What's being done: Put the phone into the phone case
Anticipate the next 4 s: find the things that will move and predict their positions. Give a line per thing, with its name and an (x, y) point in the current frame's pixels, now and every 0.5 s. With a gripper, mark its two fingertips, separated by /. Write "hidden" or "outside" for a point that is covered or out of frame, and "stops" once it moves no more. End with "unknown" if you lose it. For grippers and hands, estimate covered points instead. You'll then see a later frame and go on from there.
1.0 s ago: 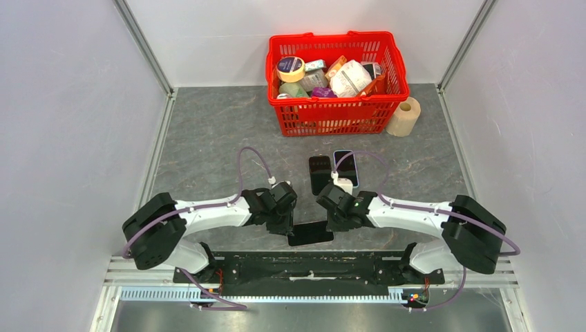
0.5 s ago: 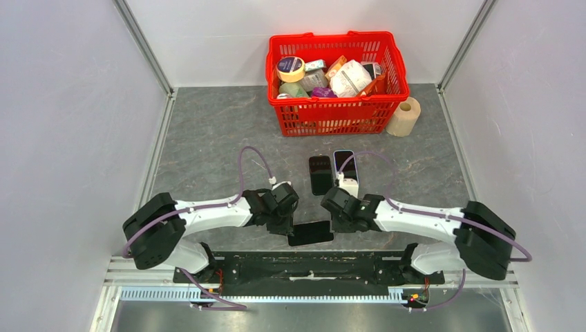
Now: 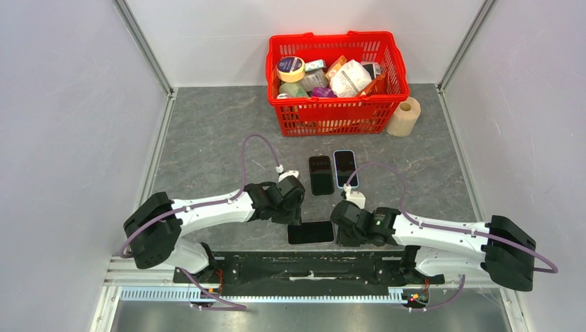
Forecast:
black phone: (310, 232) (306, 225) (299, 216) (297, 213) (295, 210) (286, 193) (286, 177) stops
robot's left gripper: (289, 220)/(300, 221) (286, 215)/(306, 220) (284, 215)/(306, 221) (283, 215)/(305, 222) (289, 210)/(303, 216) (277, 192)/(295, 193) (277, 179)/(295, 178) (275, 177)/(296, 176) (266, 174)/(288, 173)
robot's right gripper: (337, 242)/(339, 242) (332, 234)/(335, 234) (310, 213)/(316, 213) (320, 202)/(334, 203) (326, 204)/(342, 205) (333, 202)/(348, 203) (336, 204)/(351, 206) (331, 204)/(355, 207) (332, 201)/(356, 204)

